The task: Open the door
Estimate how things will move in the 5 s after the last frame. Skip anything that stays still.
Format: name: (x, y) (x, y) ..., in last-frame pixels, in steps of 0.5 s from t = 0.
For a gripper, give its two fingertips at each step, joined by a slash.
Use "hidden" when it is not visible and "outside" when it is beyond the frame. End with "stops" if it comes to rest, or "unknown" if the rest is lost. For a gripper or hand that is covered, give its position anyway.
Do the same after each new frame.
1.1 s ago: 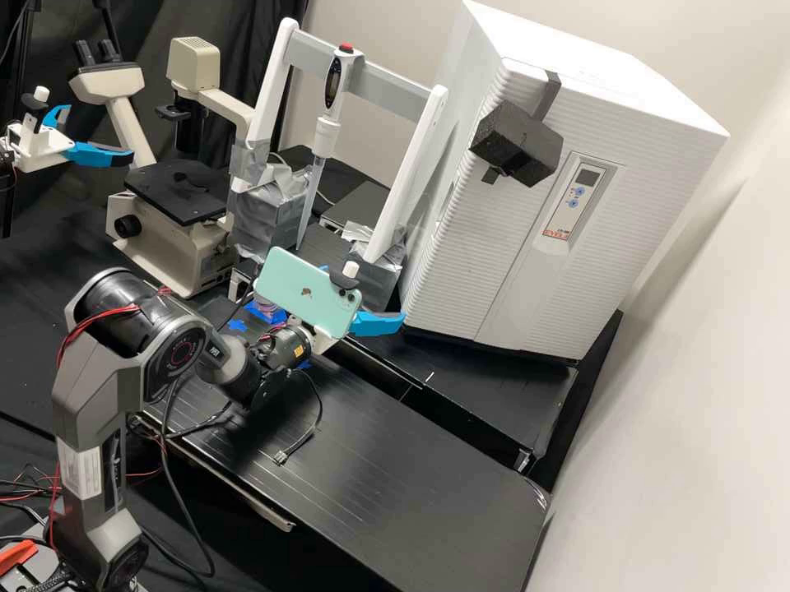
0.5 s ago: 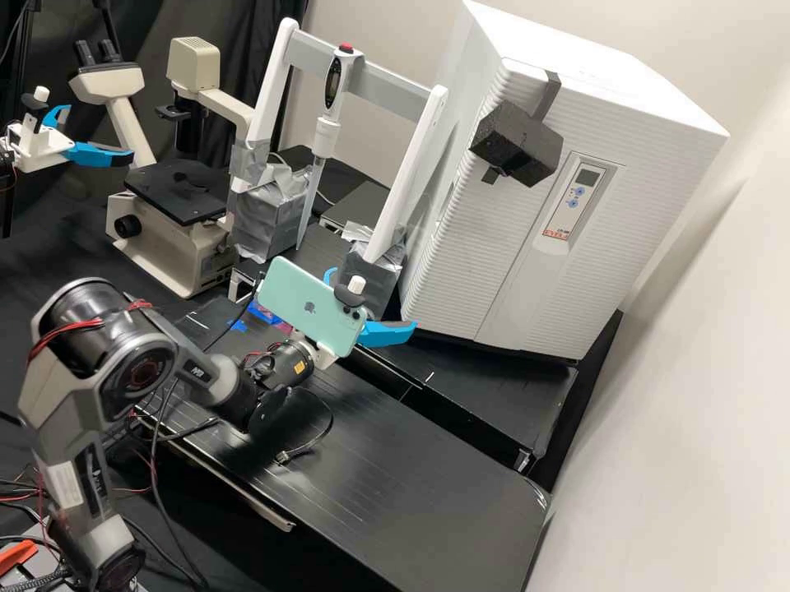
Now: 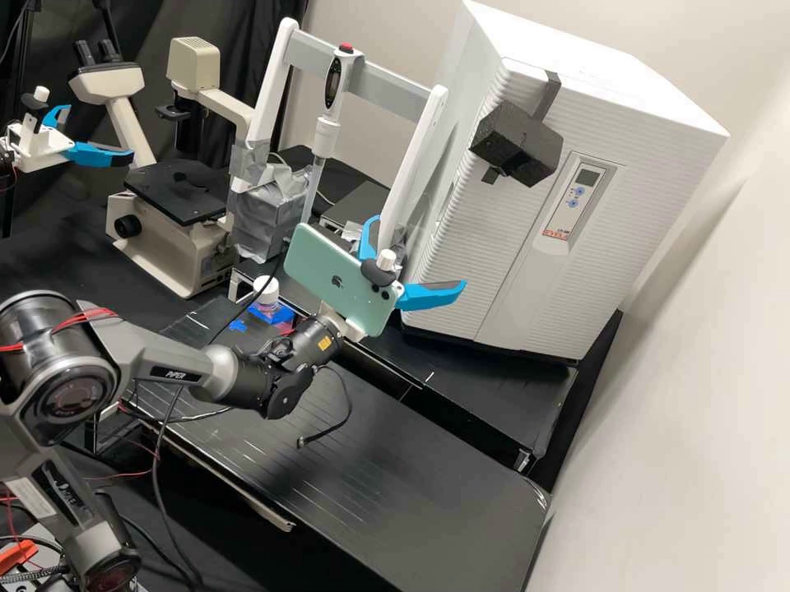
white incubator door: (553, 215) (553, 215) (553, 215) (553, 215) (553, 215) (553, 215) (553, 215) (553, 215) (554, 217) (560, 225) (568, 234)
right gripper: (467, 281)/(380, 216) (508, 255)/(422, 189) (514, 251)/(431, 186) (516, 253)/(439, 192) (509, 244)/(446, 195) (501, 233)/(451, 197) (486, 224)/(452, 200) (481, 221)/(450, 200) (476, 225)/(451, 207) (475, 242)/(458, 226) (476, 263)/(469, 249)

